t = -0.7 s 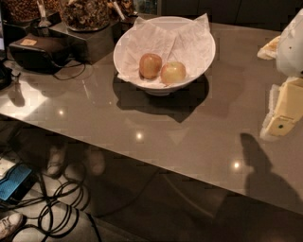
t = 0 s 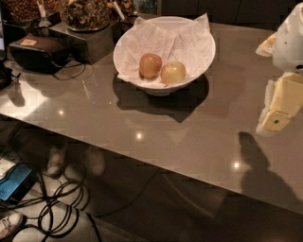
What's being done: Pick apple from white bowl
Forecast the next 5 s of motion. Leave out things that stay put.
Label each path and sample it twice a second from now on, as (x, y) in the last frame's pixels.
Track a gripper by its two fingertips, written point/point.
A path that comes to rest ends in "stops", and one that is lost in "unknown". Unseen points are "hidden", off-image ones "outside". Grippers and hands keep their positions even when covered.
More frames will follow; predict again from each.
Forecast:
robot gripper: (265, 133)/(258, 52) (246, 118)/(245, 47) (237, 110)/(237, 44) (228, 103)/(228, 41) (214, 92)/(214, 36) (202, 85)/(205, 32) (194, 79)/(200, 29) (186, 73)/(194, 26) (177, 68)/(188, 25) (171, 64)/(183, 25) (170, 64)/(183, 27)

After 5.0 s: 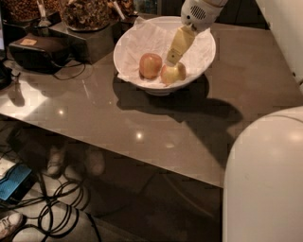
robot gripper: (170, 64)/(183, 27) (169, 66)/(181, 30) (168, 69)/(180, 34) (168, 73)/(180, 39) (167, 77)/(178, 43) (167, 80)/(177, 46) (167, 83)/(177, 50) (167, 84)/(176, 59) (167, 84)/(174, 63) (168, 84)/(174, 63) (170, 82)/(177, 60)

